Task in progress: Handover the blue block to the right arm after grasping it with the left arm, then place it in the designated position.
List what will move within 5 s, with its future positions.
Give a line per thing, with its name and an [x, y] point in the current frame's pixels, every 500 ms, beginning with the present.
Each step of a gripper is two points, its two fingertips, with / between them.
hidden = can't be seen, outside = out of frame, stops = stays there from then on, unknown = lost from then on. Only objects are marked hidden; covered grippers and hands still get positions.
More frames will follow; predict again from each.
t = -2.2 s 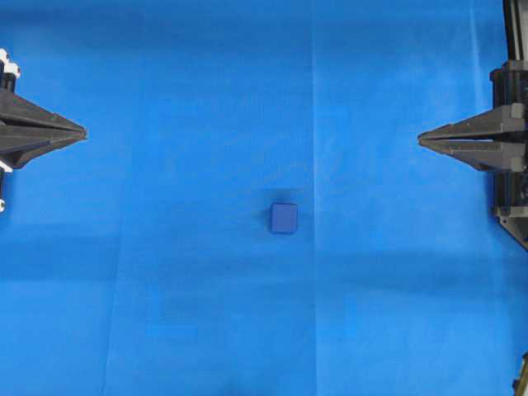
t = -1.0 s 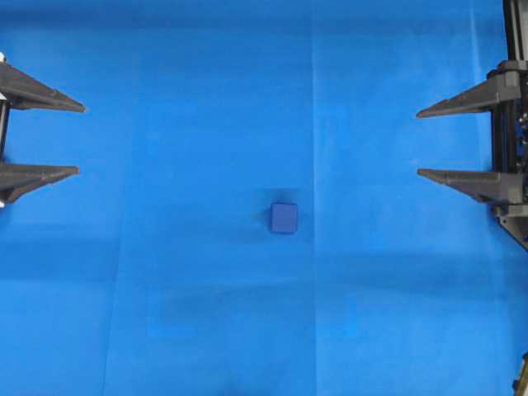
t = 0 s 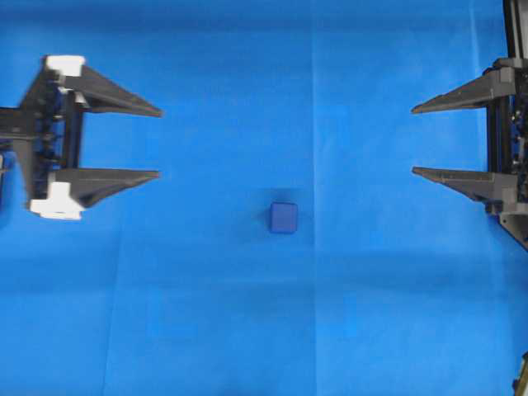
left gripper: [163, 113]/[160, 174] [260, 120]/[260, 180] [296, 122]/[296, 179] [307, 138]/[308, 192] [299, 156]/[299, 207] [297, 159]/[297, 210] [297, 159]/[297, 210] [295, 163]/[295, 212] [292, 170]/[291, 217] [290, 179]/[289, 223] [288, 188]/[287, 228]

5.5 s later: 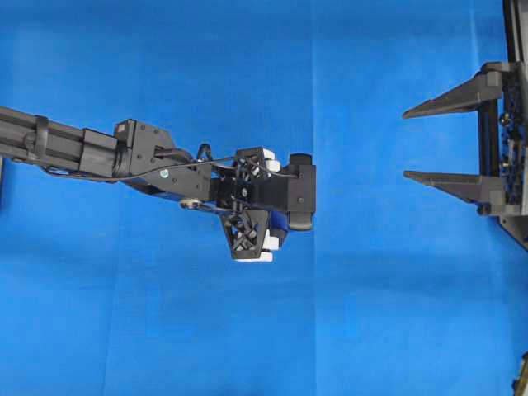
blue block: [284, 218] [284, 218] [280, 215] [280, 206] [282, 196] [283, 190] [283, 190] [283, 190] [276, 183] [252, 172] [239, 167]
left gripper: [286, 197]/[285, 233] [286, 202]/[285, 235] [282, 200]/[281, 233] [285, 189]/[284, 226] [289, 177]/[289, 218] [291, 169]/[292, 213] [291, 169]/[292, 213] [291, 169]/[292, 213] [283, 160]/[288, 208] [262, 149]/[267, 200] [251, 145]/[254, 196]

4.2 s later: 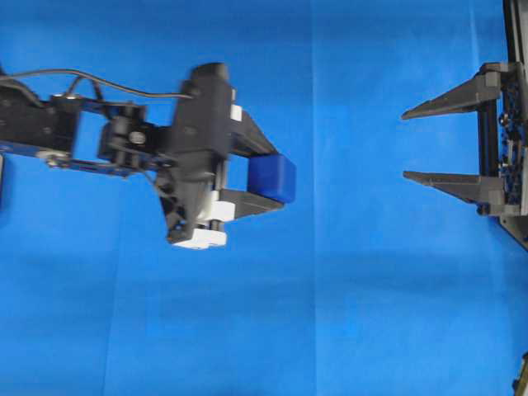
blue block: [271, 178] [239, 167] stops
left gripper: [278, 153]/[284, 205] [252, 145]/[255, 196] stops
right gripper: [402, 116]/[403, 174] [402, 116]/[403, 174] [402, 115]/[403, 173] [404, 121]/[403, 172] [407, 131]/[402, 169] [409, 137]/[401, 167] [409, 137]/[400, 167] [408, 138]/[400, 167] [397, 140]/[390, 171] [330, 148]/[331, 175] [249, 153]/[261, 180]

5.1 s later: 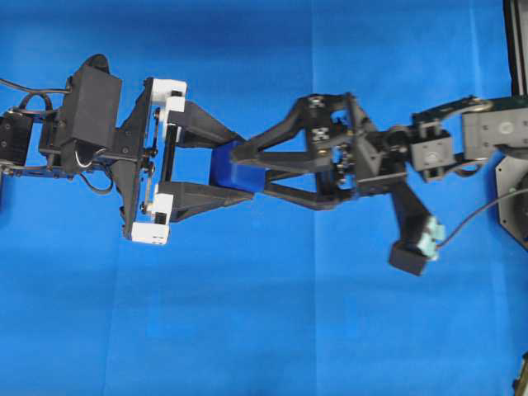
blue block: [238, 167] [238, 167] [238, 167] [238, 167] [271, 166] [304, 166] [339, 163] [379, 158] [381, 165] stops
left gripper: [250, 144]/[253, 196] [250, 144]/[253, 196] [250, 144]/[254, 195] [250, 144]/[254, 195] [253, 144]/[254, 199] [256, 145]/[253, 204] stops
right gripper: [230, 154]/[245, 181] [212, 154]/[229, 181] [210, 151]/[229, 175] [210, 151]/[229, 175] [244, 148]/[264, 175] [278, 145]/[299, 176] [315, 139]/[335, 173] [356, 131]/[372, 167] [358, 134]/[380, 187] [359, 142]/[370, 198] [359, 144]/[367, 200]

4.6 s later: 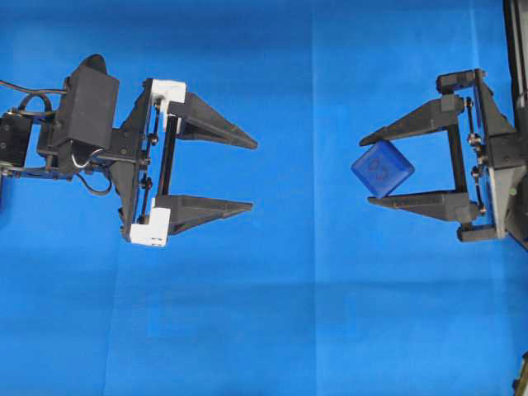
blue block: [383, 168] [383, 168] [383, 168] [383, 168] [383, 168] [386, 168] [395, 168] [396, 168] [393, 170] [371, 179] [328, 195]
right gripper: [359, 144]/[367, 200] [359, 144]/[367, 200] [360, 144]/[367, 200] [360, 144]/[367, 200] [360, 145]/[367, 200] [364, 146]/[370, 199] [377, 147]/[381, 197] [379, 147]/[382, 196] [376, 148]/[379, 198] [356, 156]/[359, 205] [316, 174]/[319, 220]

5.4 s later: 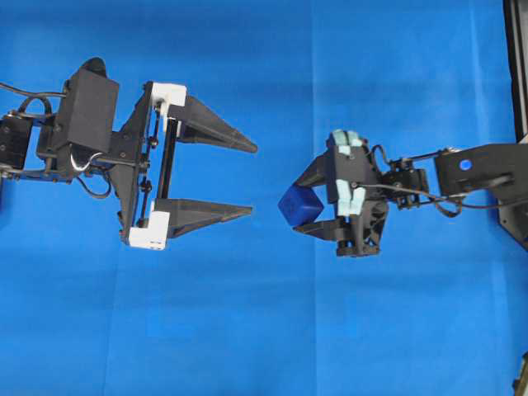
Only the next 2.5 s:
blue block: [300, 206] [282, 214] [272, 214] [275, 214] [292, 213] [299, 213]
right gripper: [291, 186]/[293, 229] [275, 195]/[275, 236] [266, 195]/[266, 236] [266, 194]/[266, 235] [266, 193]/[267, 235] [277, 183]/[279, 230]

